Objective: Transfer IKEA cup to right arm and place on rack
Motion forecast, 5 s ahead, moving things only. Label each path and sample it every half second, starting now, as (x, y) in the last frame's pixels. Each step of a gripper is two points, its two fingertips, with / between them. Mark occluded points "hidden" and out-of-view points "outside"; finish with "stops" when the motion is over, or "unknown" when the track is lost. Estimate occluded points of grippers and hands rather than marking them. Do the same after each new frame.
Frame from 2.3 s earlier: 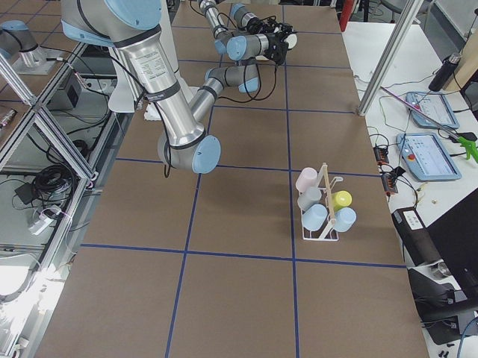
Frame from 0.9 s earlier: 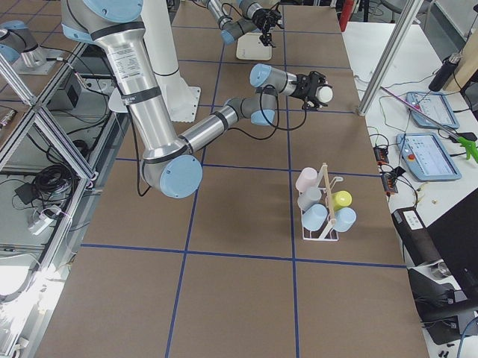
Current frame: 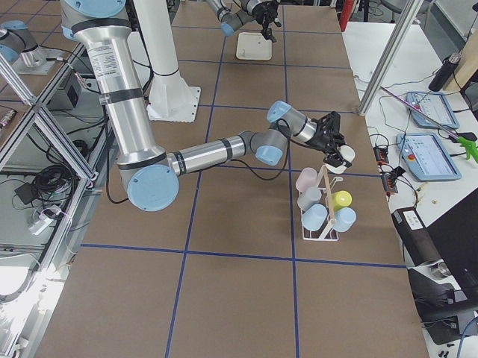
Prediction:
white cup: (341, 159) (342, 165) (343, 172) (339, 177) (336, 183) stops
robot's left gripper: (276, 41)/(280, 26) (276, 41)/(280, 27) (275, 42)/(280, 28) (275, 42)/(280, 28) (275, 42)/(279, 28) (277, 39)/(279, 29) (285, 22)/(283, 21) (291, 3)/(286, 6) outside/(283, 4) (285, 2)/(280, 9) outside/(278, 5)
robot's right gripper: (351, 152)/(350, 165) (360, 160)/(360, 174) (350, 166)/(350, 179) (347, 168)/(348, 181) (347, 164)/(349, 181) (357, 161)/(361, 181) (346, 182)/(354, 204) (315, 203)/(324, 226) (287, 220)/(293, 244) (283, 223)/(289, 247) (281, 218)/(285, 243)

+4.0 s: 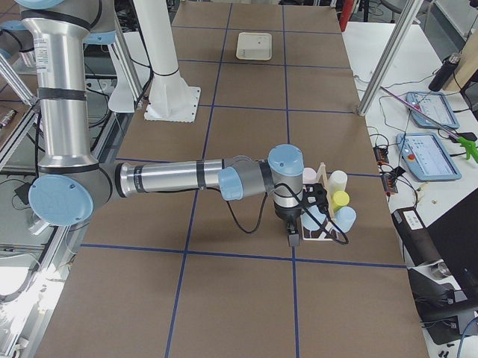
robot's left gripper: outside/(283, 4) (285, 2)/(280, 8) outside/(278, 6) outside/(268, 1) outside stops
robot's right gripper: (288, 220)/(293, 244) (283, 223)/(289, 247) (281, 218)/(285, 243) (275, 215)/(278, 240) (274, 208)/(275, 233) (277, 202)/(277, 227) (282, 208)/(282, 233) (277, 222)/(274, 248) stops

